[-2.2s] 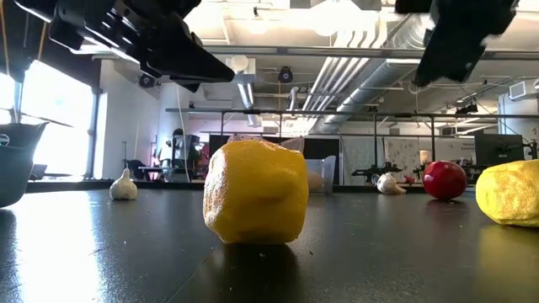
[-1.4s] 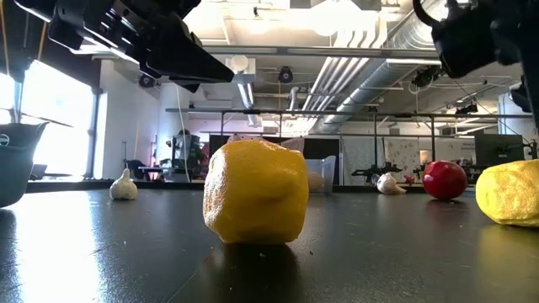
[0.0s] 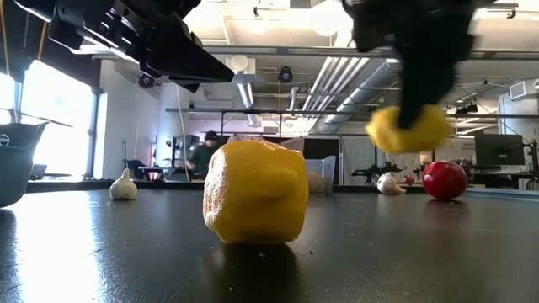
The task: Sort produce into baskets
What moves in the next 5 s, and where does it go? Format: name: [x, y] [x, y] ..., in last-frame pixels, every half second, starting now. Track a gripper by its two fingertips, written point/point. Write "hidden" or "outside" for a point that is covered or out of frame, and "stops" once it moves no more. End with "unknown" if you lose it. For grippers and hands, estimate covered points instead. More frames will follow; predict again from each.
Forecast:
yellow lemon: [408, 129] [314, 110] [312, 135] [310, 160] [311, 170] [313, 177] stops
left gripper: [233, 77]/[232, 72] [233, 77]/[232, 72] [233, 77]/[232, 72] [233, 77]/[232, 72] [234, 75]/[233, 70] [236, 72]/[234, 67] [237, 70]/[236, 65] [227, 71]/[228, 66] [175, 88]/[183, 85] [107, 130]/[123, 130] [115, 162]/[132, 161]
right gripper: [404, 129]/[421, 125] [309, 114]/[318, 110] [308, 137]/[316, 133] [307, 161]/[314, 156] [301, 159]/[307, 154] [293, 150]/[299, 146] [284, 143]/[290, 139] [283, 135]/[288, 132] [301, 130]/[305, 126] [318, 133]/[321, 130] [318, 133]/[321, 130]

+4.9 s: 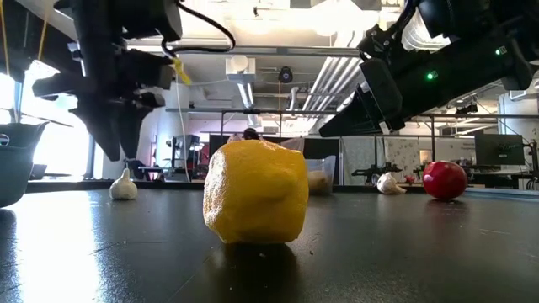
white garlic bulb: [123, 187] [123, 187] [123, 187] [122, 187] [138, 181] [195, 141] [232, 97] hidden hidden hidden hidden
left gripper: [115, 161]/[132, 159] [118, 168]/[133, 166] [120, 173]/[133, 171] [120, 175]/[131, 174] [136, 171]/[143, 169] [188, 131]/[193, 128] [221, 92]/[223, 87] [234, 51]/[233, 48] [250, 0]/[246, 0] [251, 0]/[247, 0] [255, 13]/[251, 5]
right gripper: [318, 133]/[321, 130] [318, 133]/[321, 130] [318, 133]/[321, 130] [318, 133]/[321, 130] [318, 133]/[320, 130] [314, 136]/[317, 133] [297, 103]/[299, 99] [277, 49]/[281, 47] [263, 0]/[268, 0] [257, 0]/[261, 0] outside

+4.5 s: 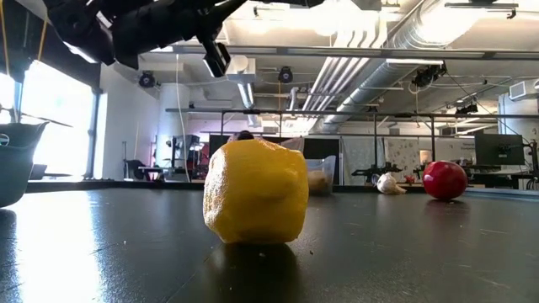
left gripper: [251, 0]/[247, 0] [255, 13]/[251, 5] [259, 25]/[255, 10] [261, 29]/[255, 9] [260, 24]/[252, 4] [258, 21]/[248, 2] [256, 17]/[246, 0] [255, 29]/[245, 11] [253, 33]/[244, 15] [232, 12]/[225, 5] [219, 0]/[214, 0]
right gripper: [257, 0]/[261, 0] outside outside outside outside outside outside outside outside outside [402, 136]/[399, 130]

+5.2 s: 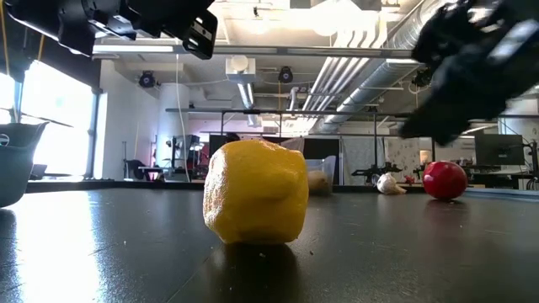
red apple: [445, 180] [445, 180] [445, 180] [445, 180] [445, 180] [456, 179] [477, 180] [484, 180] stops
left gripper: [219, 0]/[214, 0] [221, 3]/[217, 0] [220, 8]/[217, 2] [219, 9]/[217, 3] [219, 11]/[217, 5] [218, 14]/[216, 8] [217, 16]/[215, 10] [217, 17]/[215, 11] [216, 19]/[215, 13] [216, 22]/[214, 16] [215, 24]/[213, 19]
right gripper: [402, 136]/[399, 130] [365, 178]/[360, 173] [399, 142]/[393, 140] [435, 160]/[417, 151] [445, 171]/[424, 165] [456, 179]/[433, 175] [466, 180]/[451, 177] [465, 176]/[458, 174] [467, 163]/[459, 160] [483, 164]/[461, 161] [499, 165]/[462, 162]

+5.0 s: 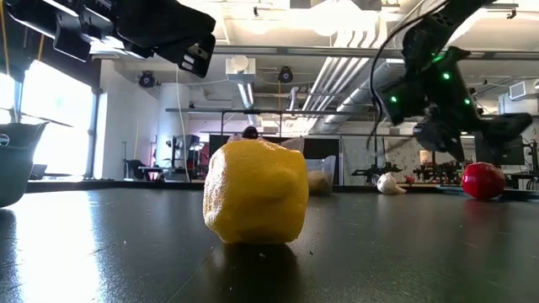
red apple: [483, 180] [482, 180] [467, 173] [403, 139] [317, 80] [212, 36] [41, 32] hidden [2, 91] hidden hidden
left gripper: [215, 24]/[213, 19] [215, 23]/[214, 17] [215, 21]/[213, 15] [202, 12]/[199, 8] [182, 0]/[178, 0] [182, 0]/[178, 0] outside outside outside outside outside
right gripper: [499, 165]/[462, 162] [500, 178]/[463, 172] [481, 181]/[452, 172] [408, 144]/[398, 135] [313, 71]/[322, 75] [203, 16]/[222, 43] [34, 7]/[53, 43] [0, 59]/[4, 80] [0, 65]/[4, 92] [0, 53]/[3, 80] [14, 53]/[14, 75]

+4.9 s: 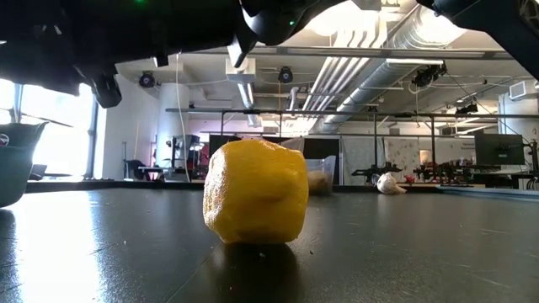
yellow lemon: [256, 192] [256, 192] [256, 192] [256, 192] [256, 192] [256, 192] [256, 191] [271, 175] [286, 159] [290, 158] [285, 168]
left gripper: outside outside [145, 4]/[142, 3] [151, 19]/[148, 13] [152, 20]/[150, 13] [154, 25]/[152, 18] [154, 31]/[152, 23] [156, 33]/[154, 26] [157, 35]/[155, 28] [161, 40]/[159, 33] [167, 46]/[165, 39]
right gripper: [0, 42]/[0, 67] [70, 97]/[72, 105] [151, 133]/[151, 126] [251, 85]/[246, 82] [250, 35]/[273, 71] [223, 102]/[280, 154] [222, 151]/[291, 187] [249, 150]/[294, 170] [276, 149]/[296, 152] [284, 150]/[294, 146] [280, 152]/[289, 148]

